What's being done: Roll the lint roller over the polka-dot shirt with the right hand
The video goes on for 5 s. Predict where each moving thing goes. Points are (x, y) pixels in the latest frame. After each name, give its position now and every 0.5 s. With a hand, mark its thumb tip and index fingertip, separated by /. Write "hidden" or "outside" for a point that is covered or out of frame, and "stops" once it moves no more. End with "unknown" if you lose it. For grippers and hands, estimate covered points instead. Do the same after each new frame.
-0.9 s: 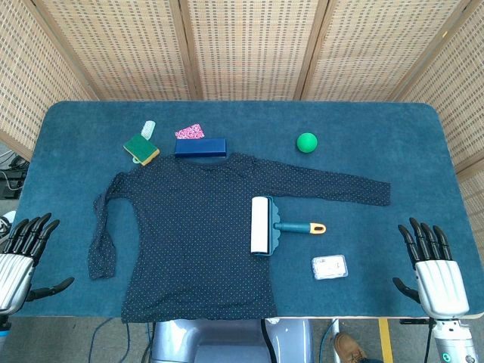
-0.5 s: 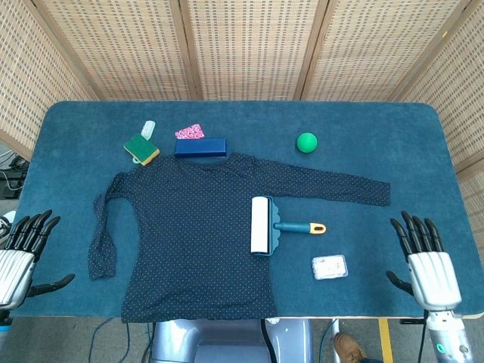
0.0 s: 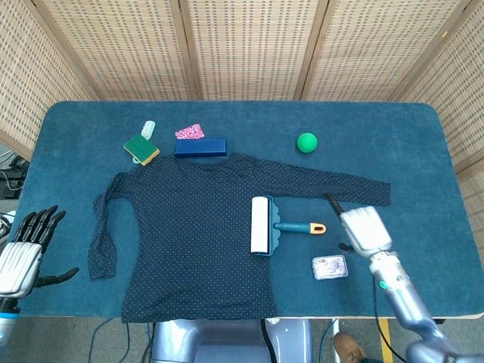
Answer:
lint roller with teal handle: (278, 226) (278, 226) (278, 226) (278, 226) (277, 225) (276, 219) (275, 209) (261, 219) (235, 240) (222, 252) (249, 227)
right robot hand: (339, 245)/(327, 194) (298, 243)/(287, 207) (299, 239)/(290, 211) (298, 236)/(289, 216) (293, 232)/(286, 222) (292, 220)/(285, 211) (289, 205)/(280, 197) (282, 207)/(271, 200) (257, 224)/(247, 217) (246, 236)/(237, 228) (272, 215)/(265, 205)

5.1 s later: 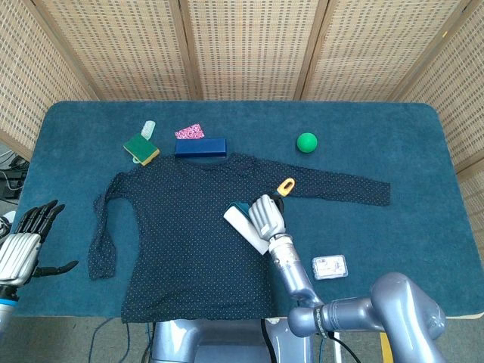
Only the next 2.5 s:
lint roller with teal handle: (256, 220) (250, 225) (218, 259) (228, 250) (259, 223) (265, 220)
right robot hand: (279, 209)/(272, 199) (273, 213)/(266, 203) (240, 246)/(231, 237) (252, 237)/(243, 229) (286, 212)/(274, 202) (294, 202)/(265, 192)

